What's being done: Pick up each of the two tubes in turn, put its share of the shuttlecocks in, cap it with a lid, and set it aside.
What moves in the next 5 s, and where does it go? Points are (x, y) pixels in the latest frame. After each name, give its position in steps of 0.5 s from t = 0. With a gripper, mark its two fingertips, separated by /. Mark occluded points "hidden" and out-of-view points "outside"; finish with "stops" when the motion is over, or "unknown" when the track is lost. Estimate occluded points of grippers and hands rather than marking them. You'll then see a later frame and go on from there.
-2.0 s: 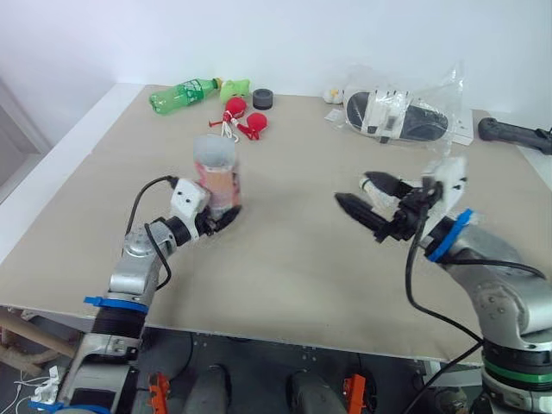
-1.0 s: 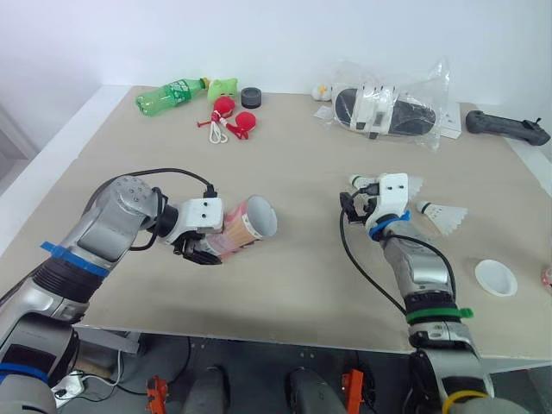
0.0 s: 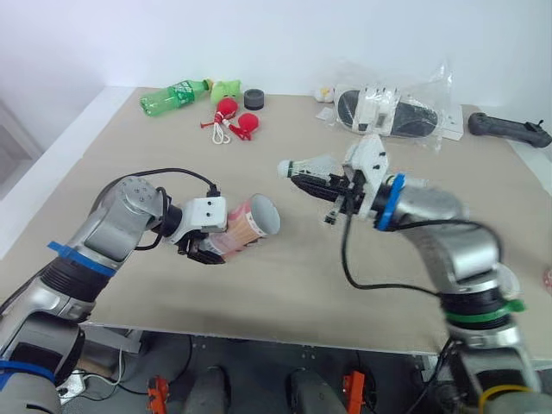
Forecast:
pink and orange shuttlecock tube: (241, 228) (245, 227) (247, 228) (247, 229) (247, 230) (247, 231) (246, 232) (250, 232) (255, 232) stops
white shuttlecock: (309, 170) (290, 207) hidden hidden hidden hidden hidden hidden hidden hidden hidden
white shuttlecock: hidden hidden hidden (449, 220) (449, 220) (448, 219) (453, 203) (400, 191) (304, 210) (296, 217) hidden
white shuttlecock: (405, 186) hidden hidden (411, 189) (409, 189) (409, 189) (408, 189) (406, 188) hidden (419, 193) (419, 193)
white round plastic lid: (497, 278) hidden hidden (505, 285) hidden hidden hidden (500, 278) hidden (516, 291) hidden
left gripper: (226, 262)/(221, 231) (229, 261)/(224, 230) (231, 262)/(226, 231) (232, 263)/(226, 232) (232, 264)/(226, 233) (231, 265)/(226, 234) (230, 266)/(225, 235) (234, 266)/(228, 235) (240, 266)/(234, 235) stops
right gripper: (290, 179)/(296, 173) (279, 224)/(285, 208) (305, 226)/(316, 186) (404, 211)/(440, 193) (420, 227)/(456, 215) (417, 219)/(443, 212) (432, 205)/(441, 199) (382, 201)/(389, 194) (306, 217)/(315, 202) (334, 202)/(354, 168) (365, 200)/(394, 170)

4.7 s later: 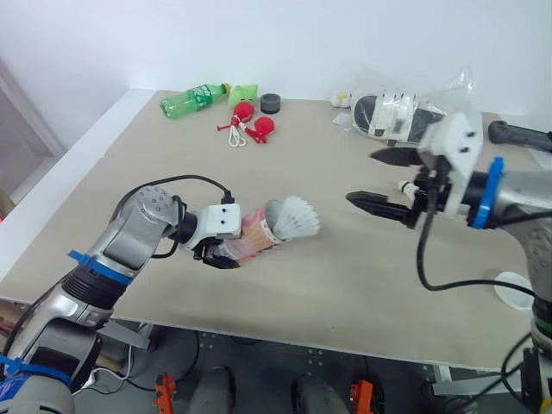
pink and orange shuttlecock tube: (255, 232) (255, 232) (255, 232) (255, 232) (256, 232) (257, 232) (258, 232) (258, 232) (256, 233) (257, 232) (278, 225)
white shuttlecock: (419, 193) (419, 193) (414, 185) (407, 173) (389, 167) (335, 194) (280, 221) hidden hidden (266, 228) (284, 217)
left gripper: (241, 267)/(235, 235) (241, 267)/(235, 235) (240, 267)/(234, 236) (239, 267)/(234, 236) (239, 267)/(234, 236) (241, 267)/(235, 236) (242, 267)/(236, 236) (243, 267)/(236, 235) (242, 267)/(235, 235) (243, 267)/(237, 235) (270, 262)/(261, 231)
right gripper: (346, 197)/(369, 155) (378, 202)/(411, 180) (389, 195)/(420, 183) (387, 180)/(406, 171) (377, 172)/(387, 164) (339, 197)/(345, 174) (301, 221)/(304, 183) (276, 215)/(276, 207) (248, 234)/(246, 228) (263, 226)/(261, 220) (349, 223)/(345, 202)

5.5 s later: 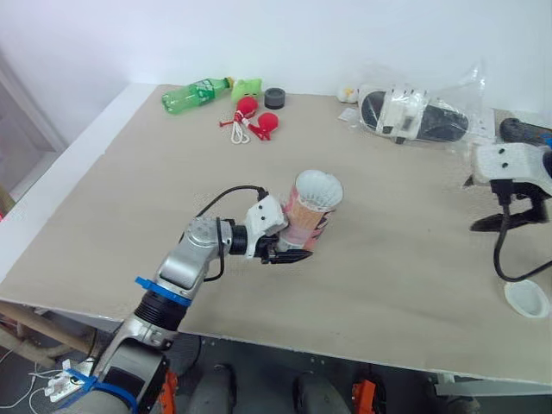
pink and orange shuttlecock tube: (309, 213) (310, 214) (311, 215) (313, 216) (313, 216) (314, 217) (321, 227) (323, 231) stops
white shuttlecock: (314, 198) (314, 198) (314, 199) (317, 199) (317, 199) (318, 201) (326, 212) (327, 217) (324, 217) hidden hidden
white round plastic lid: (527, 298) (526, 296) (526, 293) (526, 293) (516, 292) (491, 268) (403, 198) (351, 184) (336, 199) (326, 203) (328, 205)
left gripper: (313, 253)/(298, 223) (317, 254)/(302, 224) (320, 255)/(306, 224) (322, 256)/(307, 225) (322, 256)/(307, 225) (322, 257)/(308, 226) (327, 265)/(314, 235) stops
right gripper: (470, 229)/(463, 185) (504, 256)/(507, 219) (527, 280)/(538, 249) (509, 290)/(521, 265) (508, 283)/(513, 278) (488, 254)/(492, 249) (395, 181)/(398, 171) (342, 167)/(343, 157) (325, 183)/(324, 175) (314, 187)/(313, 179) (318, 191)/(317, 183)

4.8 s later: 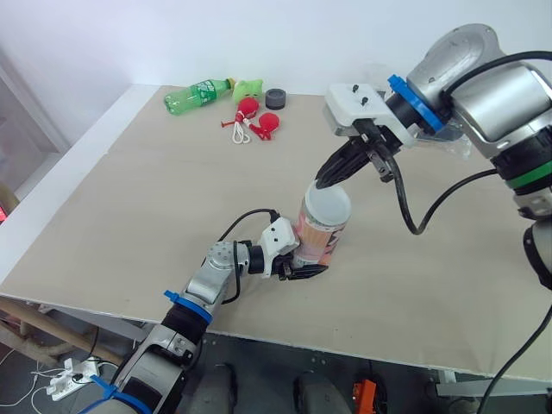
pink and orange shuttlecock tube: (321, 231) (323, 232) (321, 232) (321, 232) (319, 232) (317, 233) (315, 233) (312, 231) (308, 234) stops
white round plastic lid: (328, 203) (329, 209) (327, 209) (326, 208) (325, 209) (323, 211) (320, 211) (317, 208) (316, 210) (309, 210) (311, 211)
left gripper: (329, 267)/(314, 239) (329, 268)/(316, 240) (328, 267)/(314, 239) (328, 267)/(314, 239) (327, 267)/(313, 239) (325, 267)/(311, 240) (323, 267)/(310, 240) (323, 267)/(308, 239) (311, 272)/(296, 240) (283, 276)/(270, 242) (253, 275)/(240, 241)
right gripper: (317, 188)/(316, 179) (320, 197)/(318, 189) (324, 210)/(307, 173) (311, 181)/(307, 172) (315, 211)/(311, 206) (313, 216)/(310, 210) (311, 216)/(308, 211) (330, 198)/(331, 170) (330, 233)/(347, 203) (309, 264)/(335, 235) (285, 270)/(314, 248)

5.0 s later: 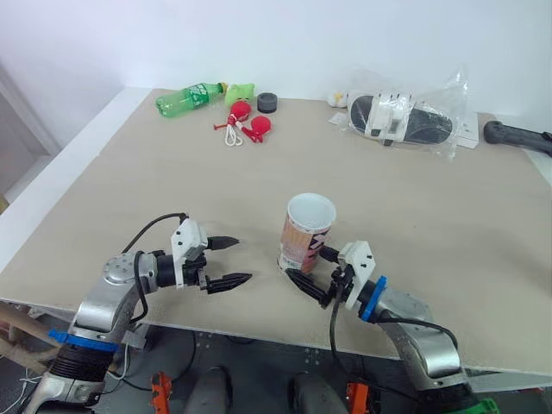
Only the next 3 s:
pink and orange shuttlecock tube: (306, 235) (287, 229) (283, 229) (426, 203) (529, 221) (540, 240) (542, 243)
white round plastic lid: (311, 211) (290, 207) (285, 208) (444, 176) (547, 182) hidden hidden
left gripper: (253, 275)/(240, 241) (254, 274)/(240, 241) (254, 273)/(238, 240) (296, 243)/(278, 211) (343, 232)/(326, 197) (357, 237)/(341, 199) (355, 236)/(339, 198)
right gripper: (285, 270)/(314, 248) (264, 262)/(295, 237) (261, 259)/(289, 239) (384, 223)/(417, 215) (486, 235)/(519, 230) (500, 250)/(532, 244) (499, 253)/(531, 247)

